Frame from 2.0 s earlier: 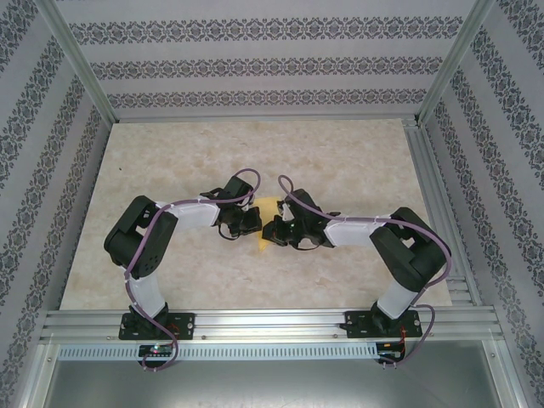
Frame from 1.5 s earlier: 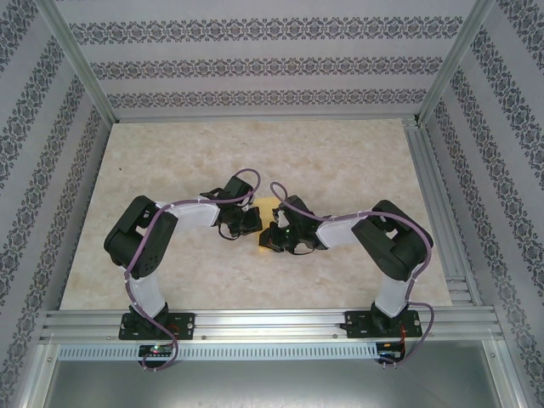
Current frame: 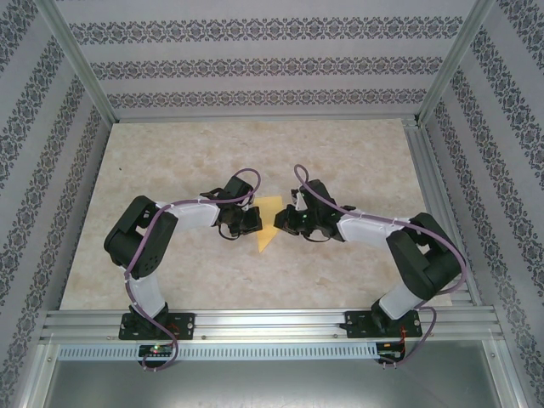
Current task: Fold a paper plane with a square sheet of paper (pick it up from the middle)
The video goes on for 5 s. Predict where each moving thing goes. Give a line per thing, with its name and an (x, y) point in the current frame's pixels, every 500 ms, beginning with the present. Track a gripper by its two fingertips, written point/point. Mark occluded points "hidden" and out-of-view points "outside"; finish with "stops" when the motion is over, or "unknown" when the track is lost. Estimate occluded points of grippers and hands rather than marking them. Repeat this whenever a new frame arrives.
robot's left gripper: (259, 229)/(259, 229) (259, 229)/(259, 229) (259, 229)/(263, 227) (260, 239)/(262, 238) (263, 242)/(264, 242) (263, 243)/(263, 243) (262, 243)/(263, 242) (262, 243)/(263, 242) (257, 245)/(258, 245) (251, 252)/(254, 252) (258, 231)/(266, 230)
robot's right gripper: (272, 225)/(274, 226) (267, 228)/(268, 229) (269, 232)/(270, 232) (269, 231)/(270, 231) (269, 230)/(269, 231) (274, 226)/(275, 227) (288, 207)/(290, 208) (269, 229)/(271, 229) (270, 230)/(272, 230) (270, 230)/(271, 230) (276, 203)/(286, 208)

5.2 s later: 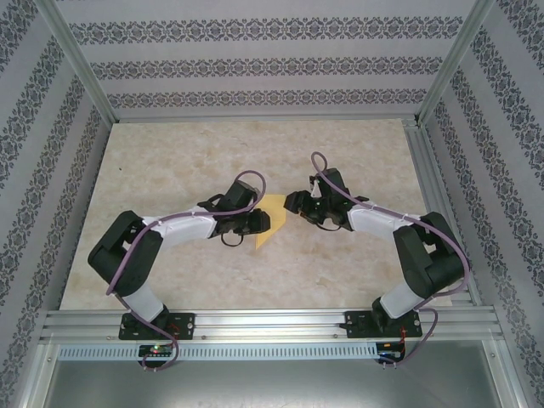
yellow folded paper: (269, 215) (269, 215) (269, 215) (271, 214) (281, 211) (287, 209) (283, 212) stops
robot's left gripper: (261, 227)/(268, 226) (257, 226)/(262, 225) (253, 227)/(258, 226) (252, 226)/(256, 225) (242, 216)/(258, 212) (237, 212)/(262, 216) (245, 212)/(262, 220) (255, 217)/(267, 223) (261, 216)/(266, 220) (265, 220)/(266, 221) (270, 223)/(270, 224)
robot's right gripper: (284, 206)/(295, 212) (280, 218)/(290, 223) (275, 219)/(284, 224) (271, 220)/(275, 222) (282, 210)/(282, 210) (283, 207)/(283, 207) (273, 207)/(273, 207) (271, 210)/(271, 210) (268, 208)/(271, 212) (281, 197)/(291, 209) (279, 210)/(287, 216)

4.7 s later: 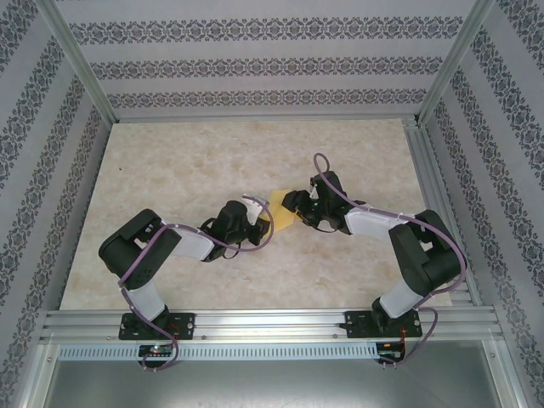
robot's left gripper: (268, 222)/(269, 223) (269, 224)/(270, 224) (266, 226)/(266, 226) (265, 226)/(267, 225) (262, 226)/(266, 225) (261, 229)/(264, 229) (252, 222)/(260, 221) (266, 225)/(271, 224) stops
robot's right gripper: (282, 204)/(291, 213) (277, 212)/(285, 217) stops

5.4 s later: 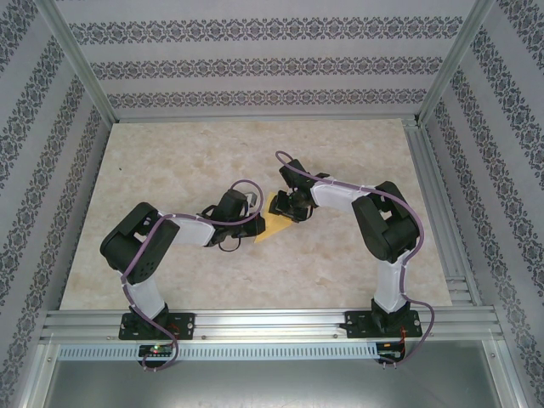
robot's right gripper: (275, 216)/(286, 220) (275, 216)/(286, 220) (278, 207)/(291, 212) (272, 213)/(273, 214) (269, 222)/(270, 222) (272, 219)/(272, 220) (275, 215)/(276, 215) (280, 209)/(280, 209) (283, 199)/(284, 199) (289, 196)/(290, 196) (294, 191)/(296, 191)

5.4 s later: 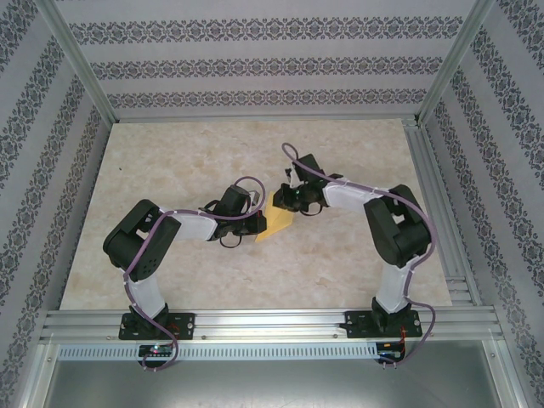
robot's left gripper: (265, 227)/(265, 227) (265, 228)/(265, 227) (270, 226)/(274, 225) (265, 234)/(268, 233) (264, 235)/(265, 235) (262, 239)/(265, 238) (259, 241)/(262, 240) (260, 239)/(263, 238) (262, 231)/(263, 231) stops
robot's right gripper: (274, 204)/(277, 205) (273, 216)/(274, 217) (273, 217)/(274, 217) (273, 217)/(274, 217) (273, 217)/(274, 217) (273, 217)/(274, 217) (272, 216)/(273, 217) (272, 216)/(273, 217) (271, 216)/(272, 217) (270, 213)/(273, 215) (262, 223)/(263, 223)

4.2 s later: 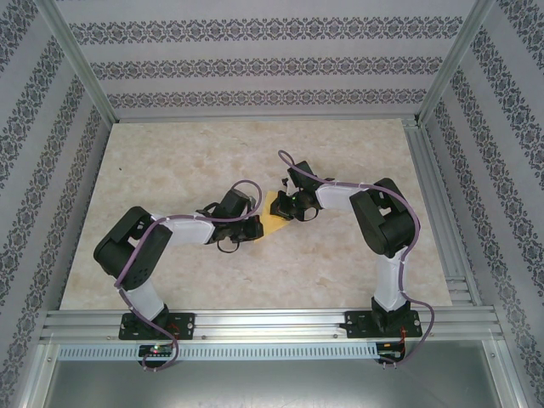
robot's left gripper: (261, 233)/(261, 233) (260, 234)/(260, 234) (260, 234)/(260, 234) (258, 235)/(258, 235) (255, 242)/(255, 242) (260, 229)/(260, 229) (258, 235)/(259, 235) (252, 245)/(252, 245) (258, 229)/(258, 229) stops
robot's right gripper: (271, 216)/(273, 217) (266, 209)/(270, 210) (263, 227)/(264, 227) stops

